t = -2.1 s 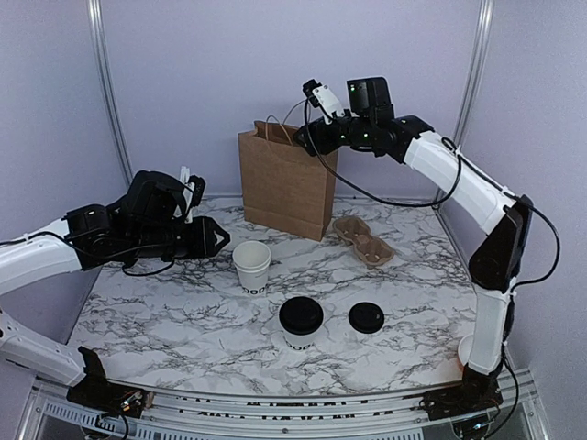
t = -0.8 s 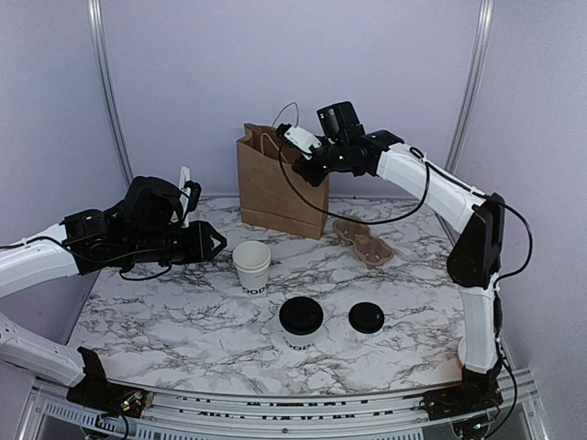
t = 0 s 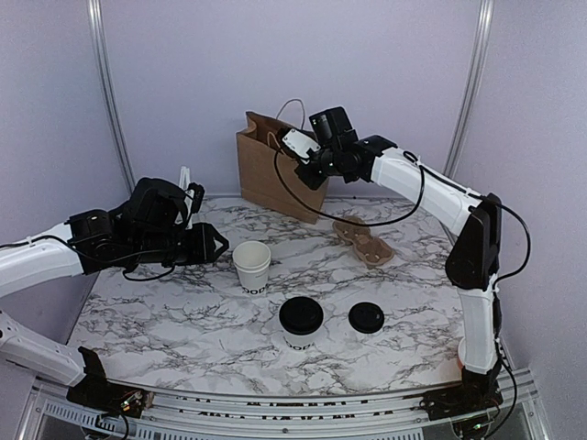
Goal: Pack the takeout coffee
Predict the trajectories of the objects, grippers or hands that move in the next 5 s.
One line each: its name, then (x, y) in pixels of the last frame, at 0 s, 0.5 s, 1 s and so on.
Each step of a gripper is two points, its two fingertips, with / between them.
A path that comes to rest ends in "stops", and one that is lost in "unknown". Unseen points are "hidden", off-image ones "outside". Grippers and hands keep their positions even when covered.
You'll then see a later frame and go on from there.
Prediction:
brown paper bag: (281, 168) (276, 117) (245, 125) (210, 142) (212, 213) (246, 298) (248, 310) stops
robot's left gripper: (215, 246)/(227, 245) (216, 245)/(228, 244) (187, 218)/(200, 214) (124, 194)/(136, 185) (121, 229)/(133, 222) (144, 267)/(157, 262) (161, 288)/(174, 283) (150, 275)/(163, 269) (127, 244)/(140, 236) (134, 263)/(147, 251) (145, 261)/(159, 245)
robot's right gripper: (302, 169)/(302, 169) (310, 120)/(310, 120) (303, 78)/(303, 78) (259, 119)/(259, 119) (240, 189)/(240, 189) (232, 249)/(234, 249) (208, 270)/(212, 268) (191, 261)/(202, 251) (207, 200)/(225, 183) (305, 180)/(321, 171) (324, 222)/(339, 217)

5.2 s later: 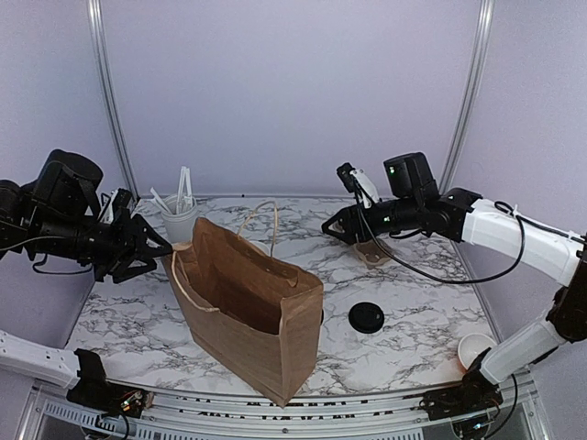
brown paper bag: (248, 310) (248, 310) (248, 310) (234, 313) (218, 283) (223, 288) (228, 287) (225, 282) (218, 280) stops
brown pulp cup carrier: (363, 240) (363, 240) (363, 240) (363, 240) (363, 240) (363, 240) (363, 240) (363, 240) (363, 240) (363, 240) (382, 228)
stack of open white paper cups: (252, 267) (252, 267) (252, 267) (252, 267) (252, 267) (254, 267) (262, 265) stops
robot's left gripper: (155, 264)/(171, 249) (162, 262)/(177, 252) (160, 262)/(171, 255) (163, 247)/(163, 247) (154, 215)/(154, 215) (170, 212)/(170, 212) (184, 207)/(184, 207) (189, 198)/(190, 198) (169, 198)/(186, 194) (145, 199)/(171, 192) (139, 202)/(166, 195)
robot's right gripper: (324, 228)/(338, 222) (324, 237)/(339, 231) (325, 236)/(339, 230) (325, 238)/(339, 232) (324, 240)/(339, 234) (329, 240)/(346, 234) (343, 236)/(362, 232) (357, 236)/(375, 235) (359, 246)/(377, 247) (357, 246)/(376, 251) (380, 235)/(399, 242)

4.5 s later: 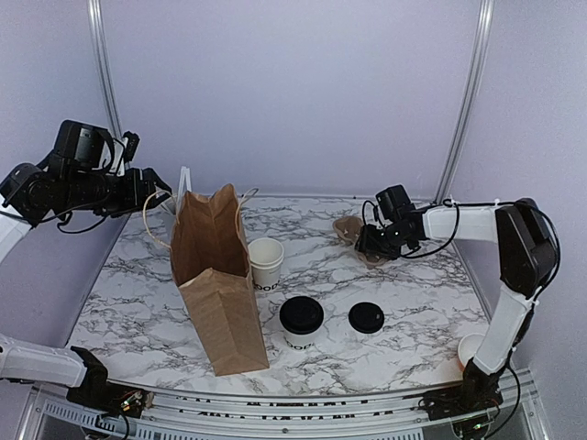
brown pulp cup carrier: (363, 240) (383, 227) (383, 225) (386, 235) (391, 252) (392, 252) (392, 252) (395, 255) (402, 259) stops
robot's right gripper: (358, 247)/(376, 252) (379, 233)/(399, 239) (361, 236)/(382, 240) (373, 260)/(395, 262) (398, 251)/(421, 254) (386, 252)/(409, 257) (382, 247)/(404, 252) (386, 259)/(407, 261) (392, 253)/(412, 254) (389, 261)/(408, 260) (390, 265)/(407, 263)

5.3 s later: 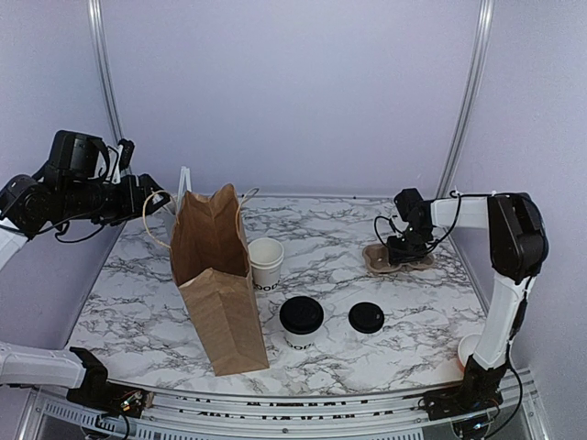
brown paper bag: (218, 280) (218, 280) (218, 280) (214, 275) (176, 256) (175, 275) (176, 277) (176, 277) (175, 277) (173, 278) (184, 276)
brown pulp cup carrier: (398, 258) (400, 246) (402, 234) (398, 228) (396, 215) (373, 190) (303, 188) (253, 215) (232, 245) (214, 254) (199, 251)
robot's left gripper: (143, 206)/(168, 197) (128, 199)/(150, 187) (133, 202)/(146, 191) (160, 206)/(163, 205) (157, 173)/(157, 173) (175, 198)/(176, 198) (182, 199)/(182, 199) (183, 198)/(183, 198) (182, 198)/(182, 198) (183, 199)/(183, 199) (181, 194)/(181, 194)
robot's right gripper: (391, 262)/(405, 260) (394, 252)/(407, 251) (395, 239)/(408, 238) (393, 231)/(406, 230) (388, 218)/(402, 217) (363, 189)/(377, 186) (296, 189)/(307, 178) (244, 220)/(249, 206) (222, 251)/(222, 240) (204, 257)/(206, 248) (189, 258)/(198, 246)

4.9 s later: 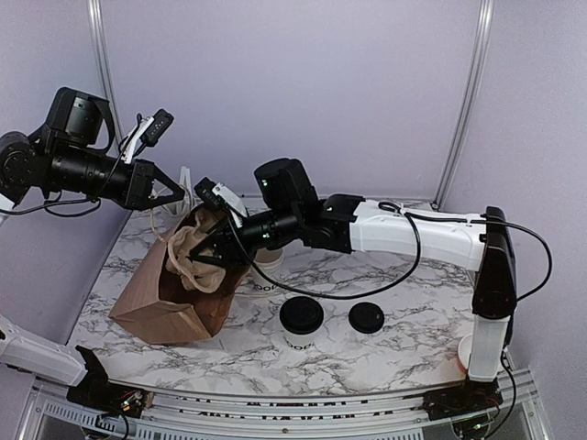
brown paper bag: (181, 278) (196, 268) (200, 263) (195, 272) (193, 278) (193, 280) (193, 280) (193, 280) (192, 280) (188, 279) (182, 277)
brown pulp cup carrier: (199, 250) (198, 255) (202, 260) (198, 262) (195, 264) (194, 268) (194, 274) hidden hidden hidden hidden
robot's left gripper: (182, 195)/(183, 195) (179, 189)/(179, 189) (179, 164)/(180, 164) (173, 177)/(173, 176) (165, 180)/(165, 179) (162, 181)/(162, 181) stops
robot's right gripper: (192, 256)/(200, 245) (195, 261)/(205, 246) (199, 251)/(210, 233) (203, 259)/(215, 241) (194, 269)/(206, 250) (192, 268)/(204, 249) (190, 268)/(203, 248) (190, 269)/(204, 248) (183, 263)/(199, 239) (164, 225)/(186, 199) (154, 194)/(184, 166)

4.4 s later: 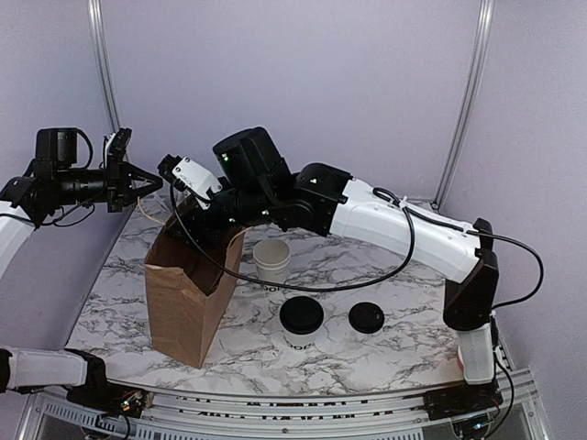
brown paper bag: (190, 280) (183, 277) (177, 275) (171, 273) (171, 273) (171, 273) (171, 273) (171, 273) (181, 273) (198, 273) (204, 273)
robot's left gripper: (161, 183)/(161, 183) (160, 183)/(160, 182) (156, 183)/(157, 181) (140, 180)/(148, 172) (108, 179)/(129, 163) (67, 198)/(95, 168) (94, 285)/(114, 255) (129, 331)/(147, 301) (150, 332)/(167, 301) (171, 330)/(188, 300) (152, 316)/(176, 290)
robot's right gripper: (169, 235)/(189, 208) (156, 202)/(185, 174) (162, 159)/(198, 133) (197, 146)/(236, 123) (261, 198)/(294, 178) (274, 228)/(304, 207) (289, 238)/(318, 216) (291, 243)/(320, 222) (292, 247)/(322, 226) (296, 258)/(325, 237) (295, 278)/(322, 257)

